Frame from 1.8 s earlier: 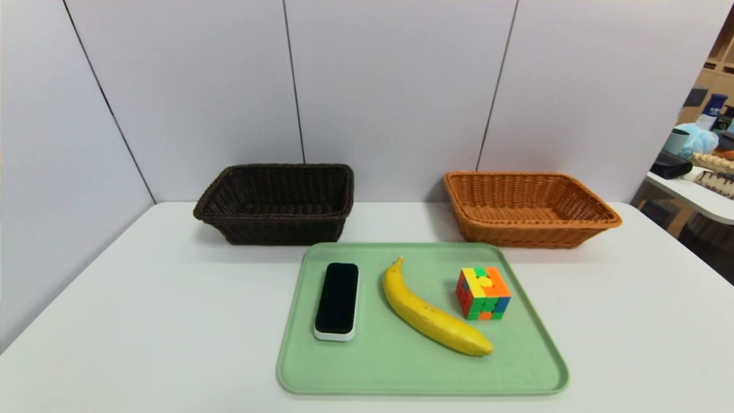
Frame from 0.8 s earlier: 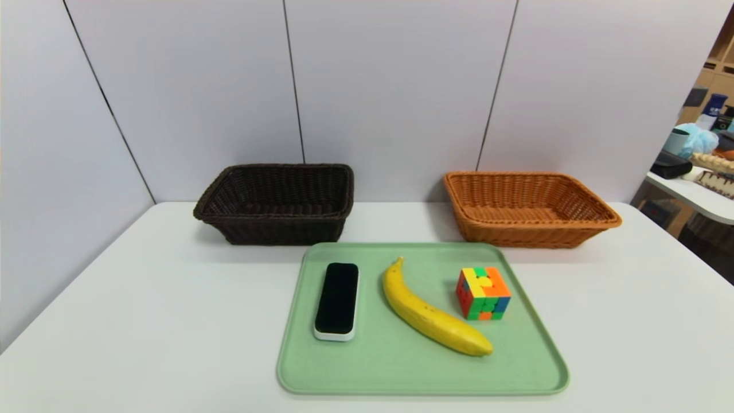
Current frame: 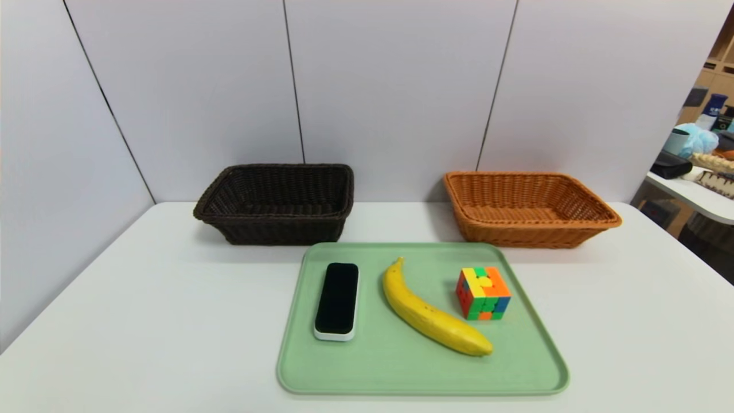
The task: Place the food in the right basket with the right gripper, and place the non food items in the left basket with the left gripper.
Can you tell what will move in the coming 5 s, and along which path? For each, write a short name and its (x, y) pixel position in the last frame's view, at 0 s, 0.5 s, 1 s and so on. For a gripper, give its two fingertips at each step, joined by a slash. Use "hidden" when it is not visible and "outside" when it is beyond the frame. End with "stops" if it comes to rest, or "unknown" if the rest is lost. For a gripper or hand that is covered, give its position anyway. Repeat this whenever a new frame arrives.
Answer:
robot's left gripper: outside outside outside outside outside outside outside outside/(42, 173) (73, 194)/(149, 197) (117, 234)/(188, 236) (133, 232)/(202, 234)
robot's right gripper: outside outside outside outside outside outside outside outside (570, 124)/(637, 110) (469, 247)/(524, 214) (427, 293)/(477, 256)

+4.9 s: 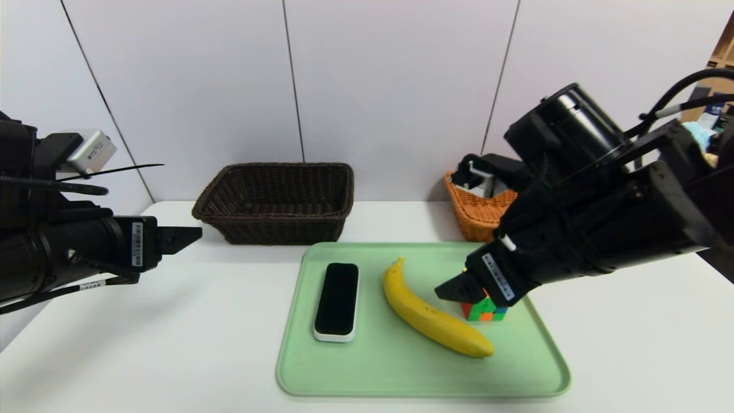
yellow banana: (430, 318) (430, 318) (430, 318) (430, 318) (430, 318) (430, 318) (430, 318) (430, 319) (427, 311) (431, 248) (458, 203)
robot's right gripper: (440, 285)/(491, 248) (409, 314)/(456, 274) (391, 320)/(436, 281) (387, 324)/(430, 287) (385, 322)/(428, 286) (385, 320)/(428, 285) (394, 315)/(425, 289) (405, 306)/(415, 298) (403, 300)/(413, 292) (402, 238)/(414, 232) (483, 125)/(496, 125)

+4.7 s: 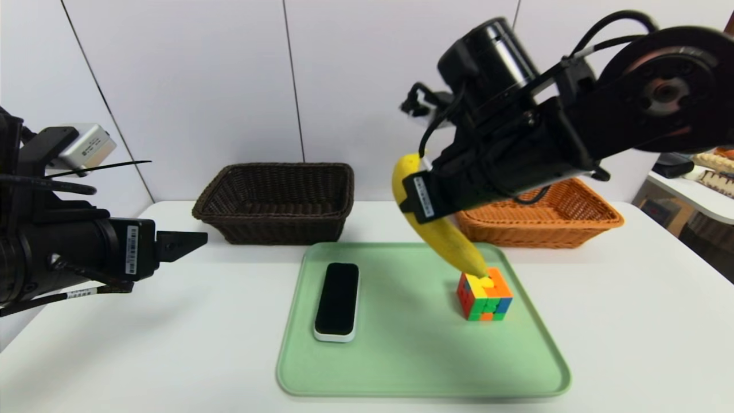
yellow banana: (434, 221) (470, 193) (506, 165) (514, 184) (518, 209) stops
robot's left gripper: (132, 232)/(203, 235) (133, 231)/(204, 234) (134, 232)/(205, 235) (137, 230)/(208, 234) (138, 229)/(208, 232) (140, 232)/(210, 236) (137, 231)/(208, 235) (131, 214)/(205, 215) (117, 232)/(194, 236) (91, 248)/(172, 257) (94, 238)/(174, 248)
robot's right gripper: (416, 193)/(429, 189) (507, 108)/(520, 111) (518, 131)/(527, 138) (512, 151)/(528, 163) (507, 147)/(538, 168) (489, 153)/(540, 157) (499, 204)/(562, 192) (511, 228)/(580, 216) (508, 243)/(575, 230) (476, 266)/(545, 256) (460, 279)/(528, 270)

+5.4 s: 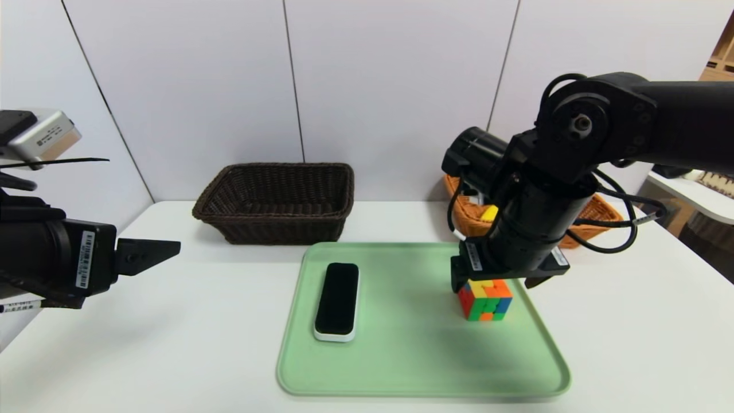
Rubik's cube: (484, 294) (484, 294) (484, 294) (485, 294) (476, 278) (458, 250) (393, 179) (343, 178) (317, 189) (306, 197) (300, 202)
robot's left gripper: (96, 234)/(176, 244) (98, 235)/(177, 245) (96, 236)/(175, 245) (93, 235)/(173, 245) (90, 236)/(170, 245) (88, 237)/(169, 246) (83, 245)/(165, 254) (70, 257)/(153, 268) (67, 266)/(151, 277) (66, 267)/(150, 279) (71, 257)/(154, 268)
robot's right gripper: (461, 282)/(527, 275) (457, 284)/(518, 281) (455, 290)/(515, 287) (461, 290)/(506, 289) (465, 293)/(498, 292) (448, 258)/(481, 258) (376, 168)/(406, 171) (329, 163)/(356, 164) (308, 179)/(333, 177) (303, 183)/(333, 179) (300, 160)/(343, 157)

